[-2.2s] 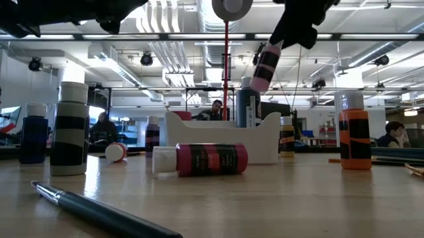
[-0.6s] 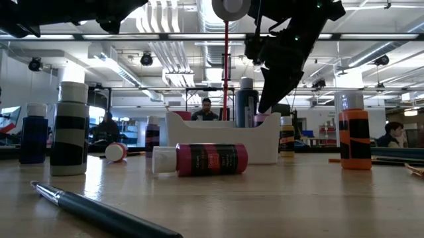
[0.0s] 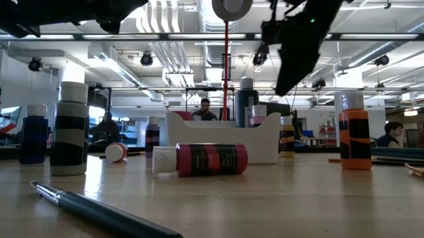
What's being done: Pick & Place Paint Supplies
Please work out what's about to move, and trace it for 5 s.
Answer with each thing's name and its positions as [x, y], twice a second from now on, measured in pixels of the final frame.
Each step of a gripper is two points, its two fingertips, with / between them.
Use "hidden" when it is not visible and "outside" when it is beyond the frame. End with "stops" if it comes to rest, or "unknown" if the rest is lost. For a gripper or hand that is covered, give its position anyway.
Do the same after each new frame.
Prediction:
thin black paintbrush: [394, 159] [394, 159] [394, 159] [394, 159] [394, 159] [394, 159] [394, 159] [392, 157] [382, 138] [345, 83] [284, 5]
robot's right gripper: [280, 93]/[283, 95] [335, 98]/[342, 98] [348, 120]/[358, 118] [351, 134]/[363, 129] [345, 144]/[355, 139] [355, 158]/[366, 152] [355, 160]/[362, 156] [360, 161]/[361, 160] [358, 139]/[358, 139] [318, 66]/[318, 66] outside

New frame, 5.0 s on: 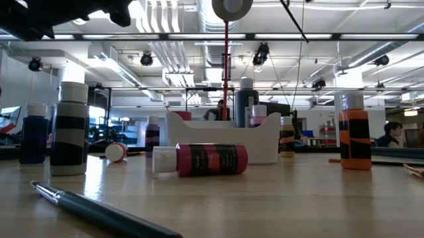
thin black paintbrush: [284, 5] [255, 1] [242, 1] [241, 0] [242, 0] [244, 0] [233, 5] [219, 12] [207, 36] [195, 60] [185, 84]
robot's left gripper: outside outside outside outside outside outside outside [219, 14]/[219, 13] [205, 49]/[205, 48] [195, 58]/[195, 58] [185, 63]/[186, 63]
robot's right gripper: outside outside outside outside outside outside outside [280, 25]/[281, 31] [301, 42]/[302, 47] [306, 47]/[308, 50] [304, 46]/[304, 48]

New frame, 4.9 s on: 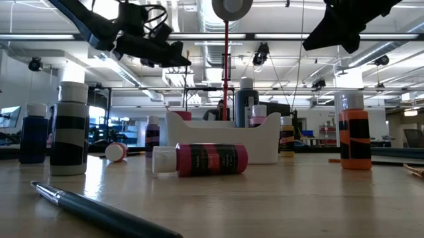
thin black paintbrush: [185, 79] [186, 101] [186, 115] [184, 123] [184, 128] stops
robot's left gripper: [187, 62]/[187, 62] [187, 84]/[188, 84] [186, 101]/[187, 101] [184, 108]/[184, 108] [182, 108]/[186, 107] [180, 79]/[184, 78] [162, 43]/[165, 40] [148, 62]/[148, 58] [127, 71]/[125, 65] outside outside
robot's right gripper: [304, 47]/[305, 49] [301, 42]/[303, 46] [301, 43]/[303, 48] [301, 43]/[303, 46] [302, 44]/[302, 46] [301, 42]/[303, 47] [301, 42]/[303, 47] [299, 40]/[302, 46] [299, 39]/[302, 46] [299, 39]/[301, 44] [295, 33]/[297, 38]

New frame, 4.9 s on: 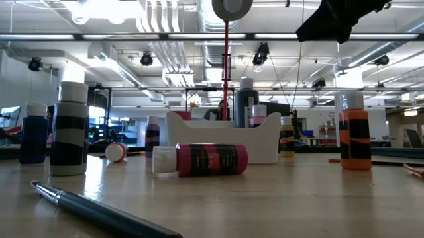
large turquoise paint bottle: hidden hidden hidden hidden hidden hidden hidden hidden [15, 28] [71, 41] [165, 63]
robot's left gripper: outside outside outside outside outside outside outside outside outside [105, 9]/outside [152, 40]/[149, 33]

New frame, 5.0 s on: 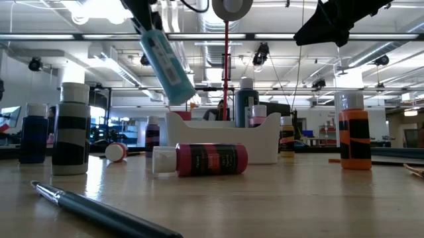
large turquoise paint bottle: [165, 63] [194, 85] [208, 104] [213, 115] [217, 117] [222, 119] stops
robot's left gripper: [152, 40]/[149, 33] [185, 60]/[182, 56] [197, 73]/[194, 70] [203, 87]/[200, 84] [204, 90]/[202, 88] [203, 89]/[198, 85] [196, 46]/[195, 41] [175, 20]/[177, 12] [165, 31]/[168, 22] [160, 44]/[164, 37] [154, 42]/[159, 36]
robot's right gripper: [295, 40]/[297, 45] [295, 41]/[297, 45] [296, 45]/[299, 50] [297, 45]/[299, 50] [297, 46]/[299, 50] [297, 46]/[299, 50] [299, 50]/[302, 55] [302, 53]/[305, 58] [301, 39]/[304, 45] [297, 53]/[302, 56] [288, 58]/[294, 61]

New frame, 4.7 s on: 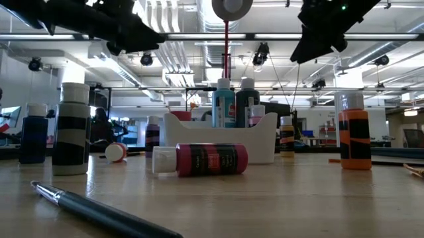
yellow paint bottle: [287, 137] [287, 137] [287, 137] [287, 137] [287, 137] [287, 137] [287, 136] [289, 134] [275, 56] [267, 7] [238, 13]
robot's right gripper: [292, 61]/[298, 63] [297, 63]/[301, 64] [291, 80]/[297, 80] [293, 97]/[299, 97] [289, 108]/[297, 109] [282, 119]/[289, 120] [280, 125]/[287, 126] [281, 122]/[285, 122] [273, 41]/[275, 44] outside outside

